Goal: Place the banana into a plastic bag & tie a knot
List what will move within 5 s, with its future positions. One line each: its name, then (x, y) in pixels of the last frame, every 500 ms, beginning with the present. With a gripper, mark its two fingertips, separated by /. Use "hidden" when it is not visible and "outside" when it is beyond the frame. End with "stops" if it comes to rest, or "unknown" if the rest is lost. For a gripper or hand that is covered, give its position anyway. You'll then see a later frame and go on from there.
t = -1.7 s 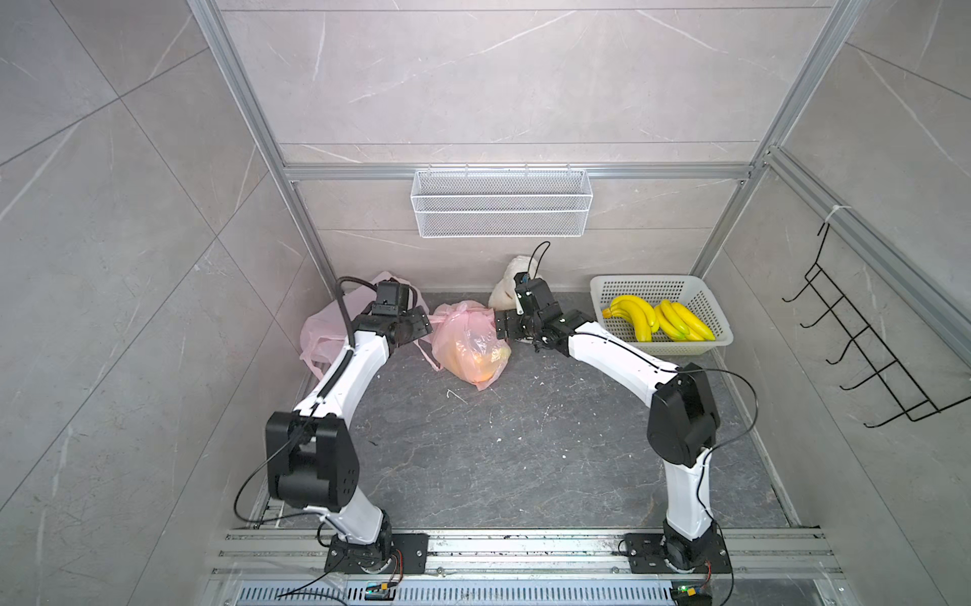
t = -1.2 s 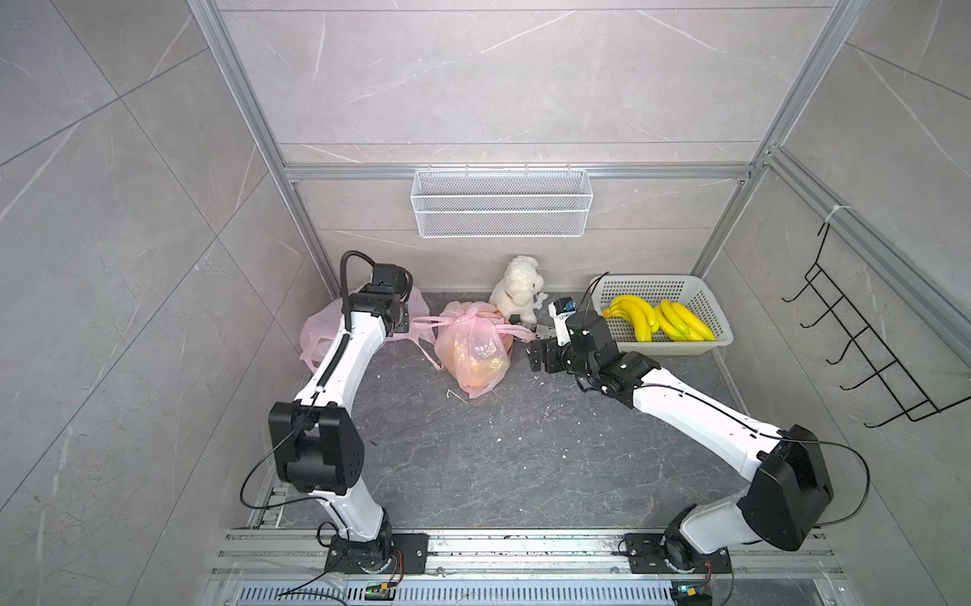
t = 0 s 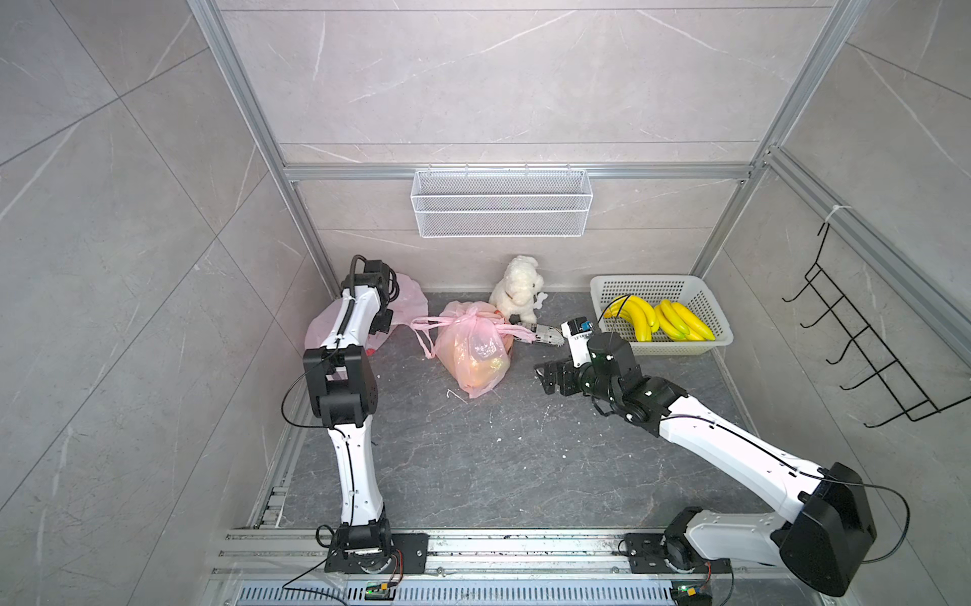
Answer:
pink plastic bag with red print: (361, 318) (393, 323) (493, 369) (516, 381) (516, 383) (516, 383) (515, 384) (512, 385) (512, 385) (519, 375) (519, 374)
robot's left gripper: (365, 331)/(366, 331) (367, 326)/(368, 326) (509, 380)/(510, 379) (538, 402)/(538, 402) (537, 403)/(538, 403) (538, 401)/(538, 401) (519, 407)/(539, 411) (517, 410)/(541, 417) (509, 401)/(520, 403) (509, 392)/(509, 392) (520, 383)/(520, 383)
robot's right gripper: (535, 368)/(568, 359) (551, 386)/(585, 379) (582, 390)/(620, 389) (574, 411)/(609, 407) (565, 413)/(597, 398) (542, 429)/(562, 416) (552, 411)/(556, 409) (553, 410)/(556, 408) (558, 410)/(560, 409) (581, 419)/(583, 419) (579, 402)/(614, 397)

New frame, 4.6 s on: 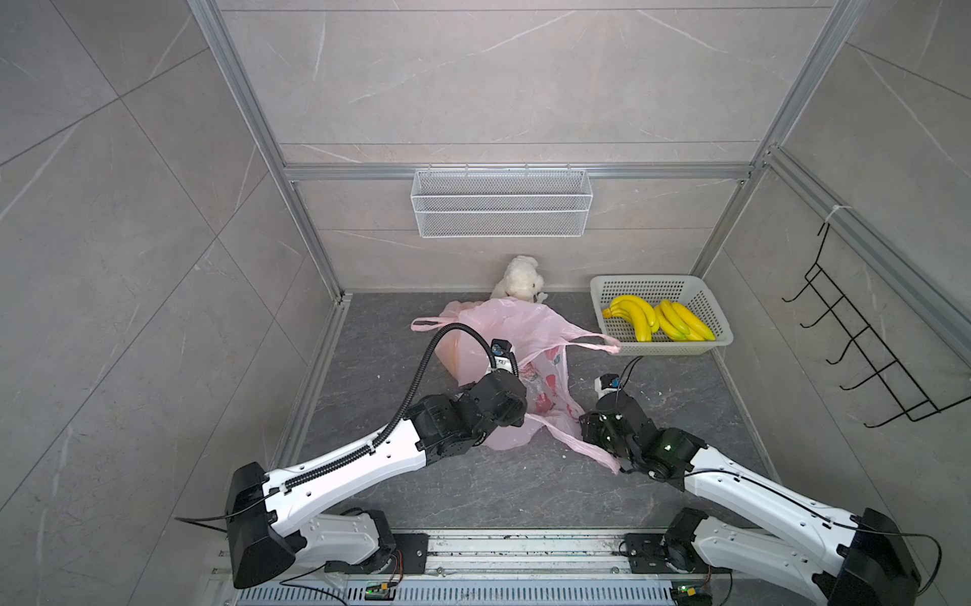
pink plastic bag with red print: (520, 373) (519, 374) (518, 376) (516, 378) (530, 392) (548, 409) (560, 423) (546, 422) (540, 418) (546, 411) (546, 402)
curved yellow banana bunch: (634, 317) (634, 317) (634, 316) (633, 315) (633, 315) (633, 315) (632, 313) (627, 301) (619, 305) (614, 333) (604, 362)
robot's left gripper: (513, 388)/(513, 388) (519, 383)/(519, 383) (523, 386)/(523, 386) (521, 394)/(521, 394) (521, 394)/(522, 394) (546, 406)/(547, 406) (539, 409)/(540, 409) (520, 393)/(520, 393) (518, 377)/(518, 377) (532, 369)/(533, 369) (531, 364)/(532, 364)
robot's right gripper: (580, 420)/(588, 420) (588, 396)/(625, 390) (616, 344)/(661, 347) (619, 319)/(655, 327) (623, 320)/(653, 325) (628, 324)/(647, 326) (631, 325)/(645, 326) (636, 316)/(648, 319) (639, 324)/(654, 326) (630, 367)/(645, 364) (628, 392)/(642, 387)

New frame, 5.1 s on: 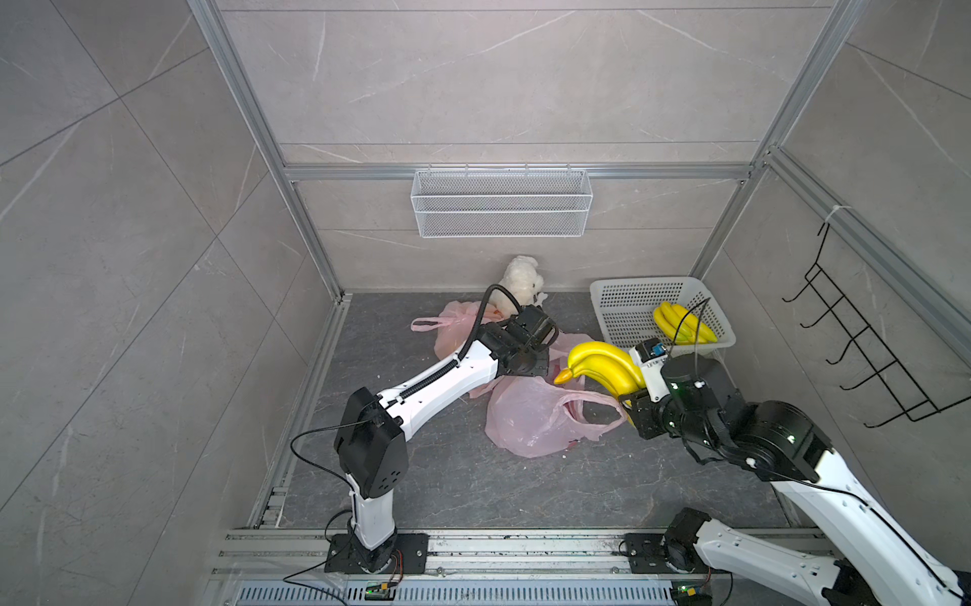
pink plastic bag with red print: (546, 400) (542, 401) (545, 401) (553, 405) (564, 420) (553, 413) stops
curved yellow banana bunch: (602, 368) (588, 376) (585, 373) (580, 382) (575, 398) (556, 402) stops
robot's left gripper: (533, 364)/(533, 364) (531, 368)/(531, 368) (553, 379)/(554, 379) (572, 392)/(572, 392) (568, 398)/(568, 398) (548, 378)/(548, 379) (547, 389)/(547, 389) (544, 397)/(545, 397) stops
robot's right gripper: (621, 399)/(634, 394) (603, 408)/(617, 404) (600, 395)/(614, 391) (597, 390)/(611, 388) (578, 394)/(600, 392) (601, 373)/(634, 369) (612, 325)/(654, 325) (643, 313)/(671, 313) (660, 311)/(685, 311) stops

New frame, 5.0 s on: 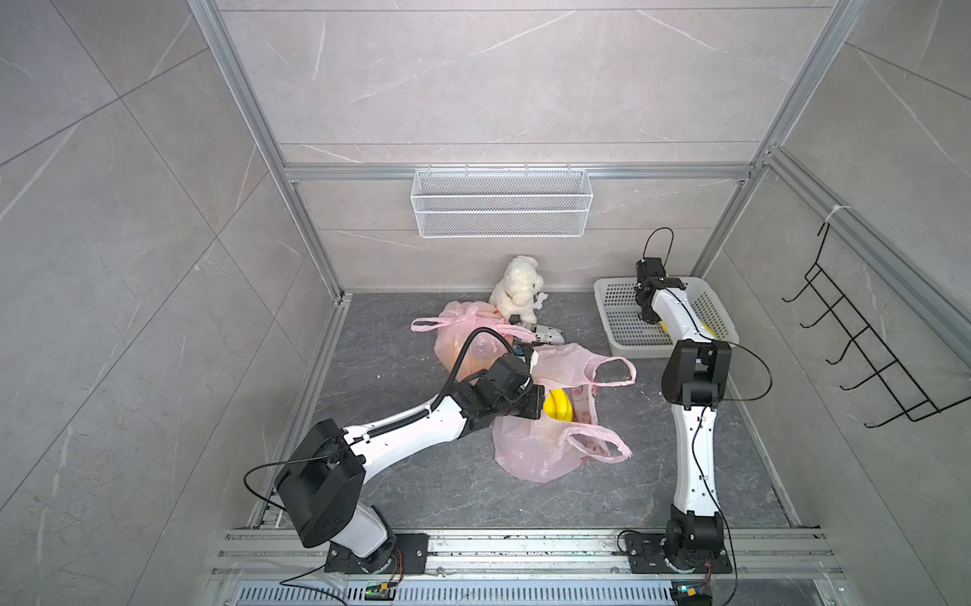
long yellow banana bunch: (686, 324) (685, 324) (684, 324) (683, 324) (661, 332) (639, 339) (637, 336) (636, 329) (624, 329) (622, 335) (595, 360)
white perforated plastic basket: (665, 317) (666, 317) (667, 317) (668, 317) (661, 325) (655, 333) (657, 341) stops
robot's right gripper: (666, 315)/(680, 313) (661, 318)/(690, 313) (674, 312)/(710, 313) (670, 310)/(696, 313) (640, 313)/(662, 314) (631, 324)/(651, 327) (636, 320)/(656, 327) (639, 312)/(659, 319) (633, 313)/(652, 317) (629, 326)/(647, 325) (608, 345)/(623, 341)

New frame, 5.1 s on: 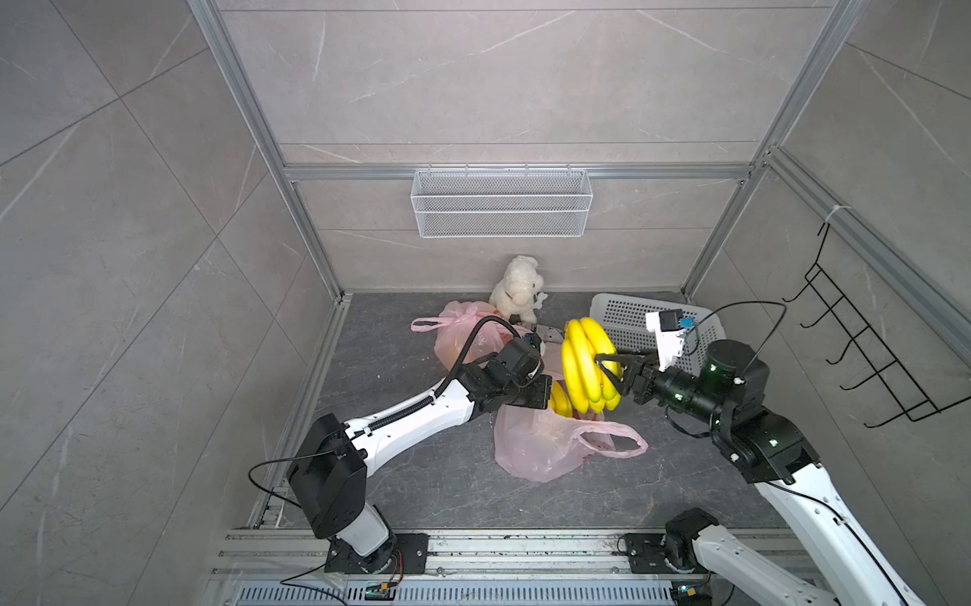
curved yellow banana bunch: (557, 408) (549, 408) (542, 408) (539, 409) (537, 409) (535, 416) (532, 422) (532, 423) (532, 423) (530, 420) (525, 415)
long yellow banana bunch: (590, 365) (577, 388) (564, 408) (557, 415) (555, 409) (557, 408) (558, 408) (557, 408) (557, 408) (557, 404) (554, 398)
robot's left gripper: (548, 394)/(548, 394) (539, 391)/(540, 391) (522, 380)/(523, 380) (522, 382)/(522, 382) (520, 378)/(521, 378) (519, 378)/(519, 377) (507, 367)/(507, 367) (504, 365)/(504, 365) (504, 365)/(505, 365) (506, 367)/(506, 367) (526, 340)/(526, 340)
robot's right gripper: (597, 357)/(611, 352) (565, 402)/(581, 394) (567, 414)/(583, 402) (556, 432)/(569, 417) (559, 426)/(576, 415) (546, 400)/(580, 384) (584, 392)/(615, 369) (596, 400)/(628, 382) (591, 384)/(612, 375) (592, 369)/(596, 368) (562, 371)/(563, 371)

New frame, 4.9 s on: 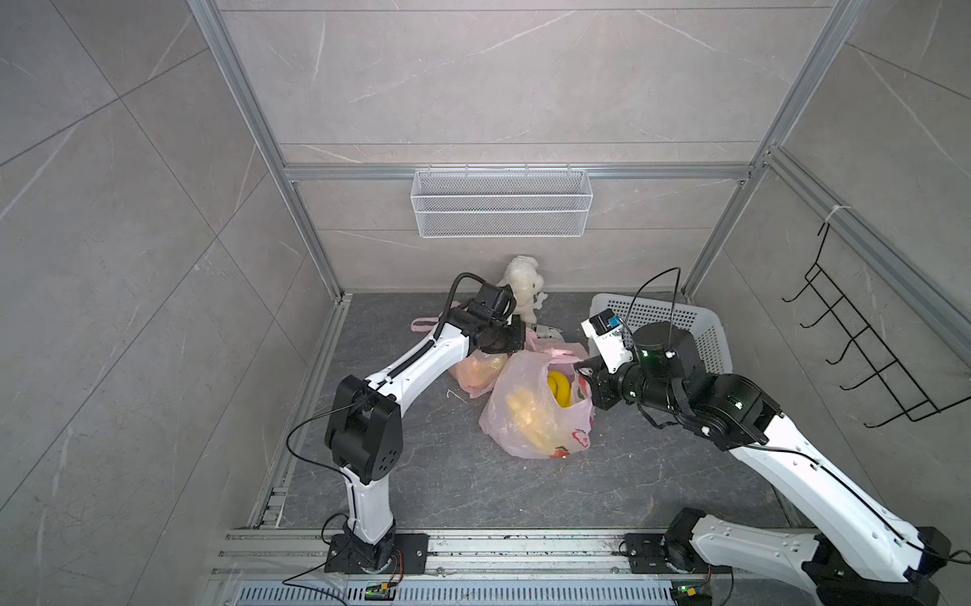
pink plastic bag with red print: (537, 405) (529, 406) (521, 407) stops
curved yellow banana bunch: (526, 414) (518, 419) (509, 424) stops
long yellow banana bunch: (557, 397) (545, 404) (534, 411) stops
robot's left gripper: (522, 343)/(522, 343) (467, 367)/(490, 367) (466, 369)/(488, 377) (496, 365)/(516, 388) (514, 368)/(527, 382) (520, 361)/(529, 369) (498, 369)/(512, 382) (490, 367)/(523, 399) (506, 352)/(539, 382) (532, 361)/(542, 371) (533, 370)/(533, 370)
robot's right gripper: (576, 366)/(576, 366) (517, 366)/(518, 366) (499, 356)/(500, 356) (494, 354)/(494, 354) (487, 356)/(487, 355) (493, 363)/(494, 363) (503, 357)/(503, 356) (502, 356)/(502, 356) (498, 360)/(499, 359) (513, 357)/(513, 357) (514, 354)/(521, 349)

